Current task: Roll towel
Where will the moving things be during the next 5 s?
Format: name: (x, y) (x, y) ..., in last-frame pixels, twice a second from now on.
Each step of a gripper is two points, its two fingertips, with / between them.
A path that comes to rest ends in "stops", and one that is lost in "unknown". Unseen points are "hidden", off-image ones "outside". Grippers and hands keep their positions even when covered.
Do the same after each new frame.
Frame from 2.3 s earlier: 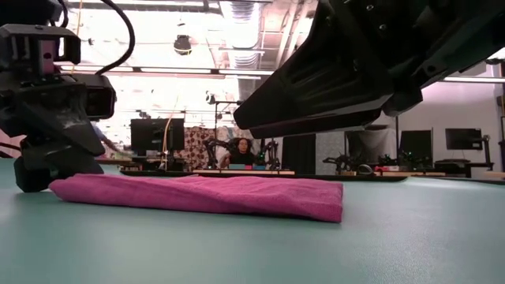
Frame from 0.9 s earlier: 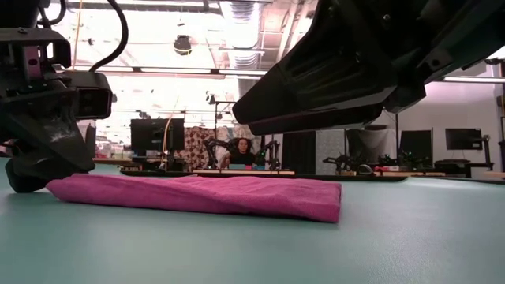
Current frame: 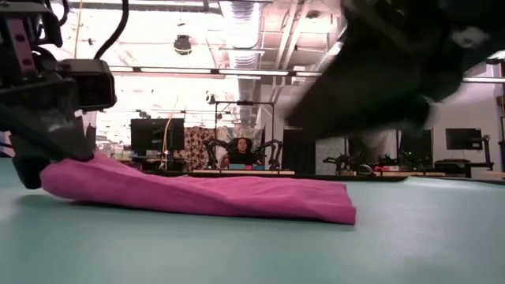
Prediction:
pink towel: (200, 194) (199, 194) (199, 193) (196, 192) (188, 189) (179, 182) (174, 163) (181, 105) (207, 111) (225, 111) (231, 129)
robot's left gripper: (88, 156)/(88, 156) (88, 156)/(88, 156) (88, 156)/(88, 156) (96, 150)/(96, 150) (95, 147)/(95, 147) (103, 123)/(103, 123) (104, 82)/(104, 82) outside (162, 22)/(162, 22) (186, 52)/(186, 52) (166, 113)/(166, 113)
robot's right gripper: (277, 127)/(292, 144) (335, 181)/(361, 206) (301, 180)/(336, 212) (271, 201)/(307, 237) (264, 174)/(292, 204) (276, 187)/(279, 190) (268, 141)/(268, 142) (272, 70)/(273, 71) (265, 56)/(266, 57) (265, 73)/(265, 73) (271, 92)/(273, 93)

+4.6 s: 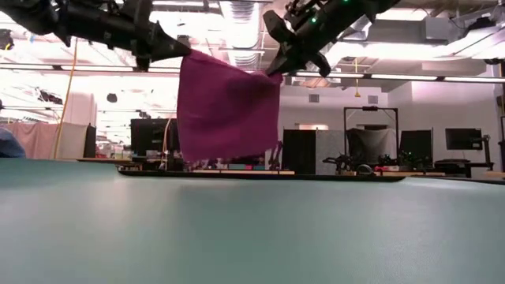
pink towel: (228, 110) (232, 134) (221, 156) (200, 169) (198, 168) (199, 168) (201, 167) (208, 150) (221, 123) (228, 102) (215, 82)
robot's left gripper: (189, 49)/(189, 49) (159, 120)/(159, 120) (142, 109)/(142, 109) (141, 114)/(141, 114) (142, 120)/(142, 120) (142, 117)/(142, 117) (142, 115)/(142, 115) (141, 102)/(141, 102) (156, 31)/(156, 31) (163, 7)/(163, 7) outside
robot's right gripper: (263, 70)/(264, 71) (275, 99)/(278, 101) (298, 88)/(303, 94) (257, 70)/(267, 86) (175, 185)/(202, 158) (182, 198)/(207, 169) (213, 207)/(227, 187) (239, 181)/(239, 181) (272, 75)/(272, 75) (275, 25)/(275, 25) (283, 32)/(283, 32)

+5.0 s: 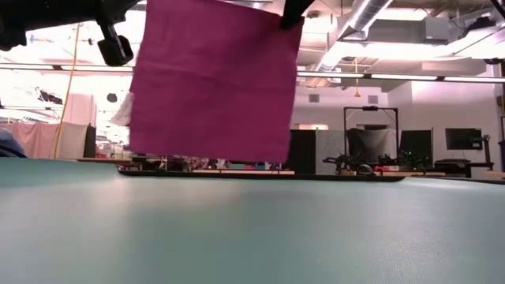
pink towel: (215, 82) (235, 95) (238, 101) (234, 125) (228, 140) (221, 150) (213, 155) (205, 160) (180, 174) (177, 178) (175, 180)
robot's left gripper: outside (162, 21)/(162, 21) (166, 15)/(166, 15) (179, 72)/(179, 72) (200, 53)/(200, 53) (180, 113)/(180, 113) (150, 127)/(150, 127) (118, 116)/(118, 116) (88, 142)/(88, 142) (87, 100)/(87, 100) (101, 134)/(101, 134)
robot's right gripper: (283, 32)/(283, 32) (284, 33)/(284, 33) (284, 43)/(284, 43) (250, 65)/(250, 65) (245, 79)/(245, 79) (243, 119)/(243, 119) (254, 121)/(254, 121) (252, 147)/(252, 147) (246, 195)/(246, 195) (238, 196)/(238, 195) (236, 196)/(237, 195)

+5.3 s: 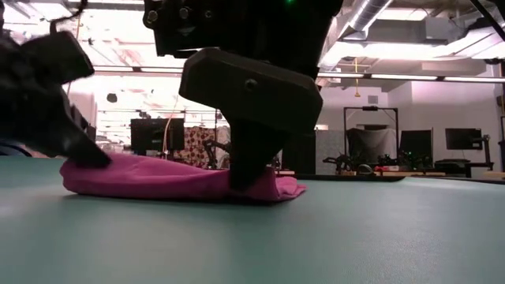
pink towel: (174, 181) (177, 182) (163, 191) (159, 192) (155, 193) (155, 193) (155, 194) (155, 194) (153, 194) (169, 195) (169, 195)
robot's left gripper: (109, 156)/(109, 156) (84, 200)/(84, 200) (70, 211)/(70, 211) (52, 215)/(52, 215) stops
robot's right gripper: (229, 195)/(229, 194) (234, 198)/(236, 194) (238, 73)/(247, 68) (170, 160)/(178, 154) (154, 162)/(161, 159) (161, 170)/(168, 167) (174, 178)/(178, 177) (173, 148)/(176, 147) (149, 188)/(150, 187) (176, 187)/(177, 187) (143, 144)/(144, 144)

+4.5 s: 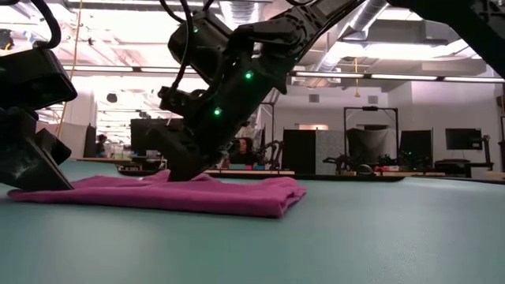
pink towel: (170, 195) (169, 195) (169, 196) (171, 196) (168, 196) (170, 197) (172, 197) (174, 198) (177, 199) (181, 199) (185, 198)
robot's left gripper: (54, 213)/(54, 213) (54, 212)/(54, 212) (56, 210)/(56, 210) (53, 210)/(53, 210) (51, 211)/(51, 211) (54, 209)/(54, 209) (53, 209)/(53, 209) (52, 208)/(52, 208) (69, 182)/(69, 182) (79, 174)/(79, 174) (174, 146)/(174, 146)
robot's right gripper: (176, 184)/(176, 184) (142, 142)/(143, 142) (129, 170)/(130, 170) (158, 180)/(159, 180) (178, 146)/(179, 146) (231, 189)/(232, 188) (254, 168)/(254, 167) (299, 199)/(299, 198) (240, 126)/(240, 126) (200, 202)/(200, 201) (244, 217)/(245, 216)

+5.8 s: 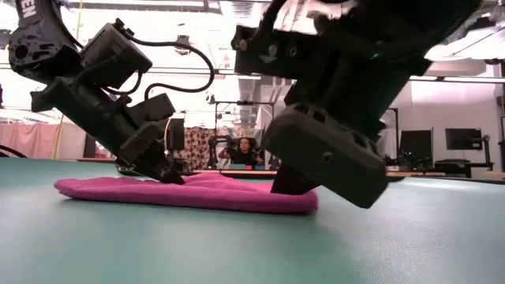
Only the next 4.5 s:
robot's left gripper: (176, 187)/(176, 187) (171, 178)/(171, 178) (171, 171)/(171, 171) (90, 48)/(88, 47) outside outside outside (40, 17)/outside (56, 94)/(22, 90) (91, 121)/(62, 126)
robot's right gripper: (265, 213)/(265, 212) (263, 203)/(263, 202) (270, 184)/(271, 183) (341, 98)/(343, 97) outside/(420, 2) outside outside outside/(264, 4) (275, 95)/(274, 100) (283, 144)/(283, 145)

